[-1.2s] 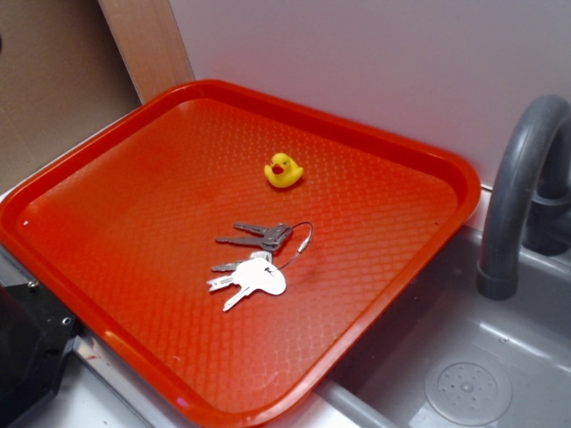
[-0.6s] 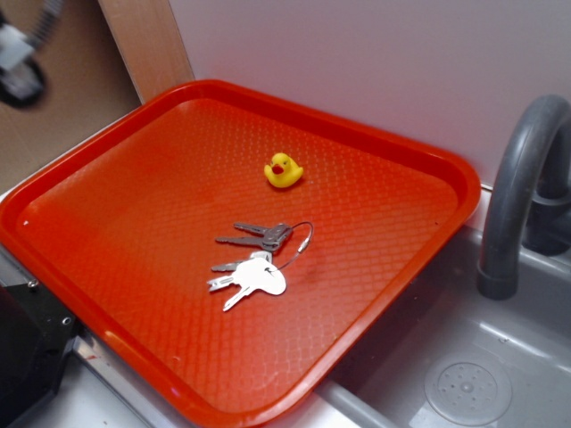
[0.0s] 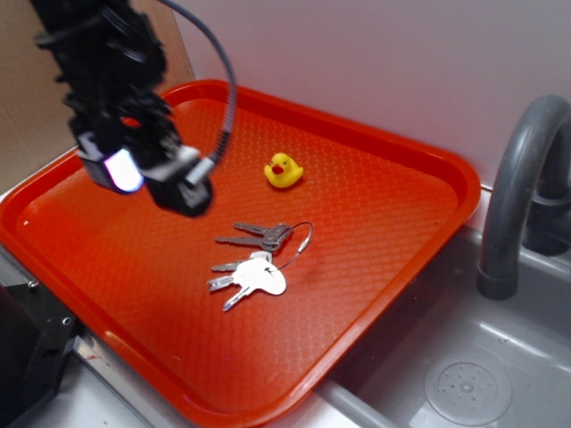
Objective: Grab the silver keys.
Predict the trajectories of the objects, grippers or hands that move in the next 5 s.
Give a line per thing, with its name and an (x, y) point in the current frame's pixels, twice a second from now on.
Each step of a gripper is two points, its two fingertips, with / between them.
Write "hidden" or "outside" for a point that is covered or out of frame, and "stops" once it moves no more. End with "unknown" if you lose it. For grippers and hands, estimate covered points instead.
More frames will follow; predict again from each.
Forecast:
silver keys on wire ring: (260, 262) (260, 262) (260, 262) (260, 262) (260, 262) (260, 262) (260, 262) (260, 262) (267, 250) (285, 220) (201, 76)
robot's right gripper: (143, 191)/(192, 209) (225, 217)/(286, 243) (303, 212)/(367, 236) (292, 210)/(354, 237) (262, 196)/(324, 221) (264, 232)/(322, 266) (269, 254)/(323, 290) (291, 263)/(348, 301) (314, 271)/(339, 291) (295, 208)/(312, 220) (193, 20)/(208, 26)

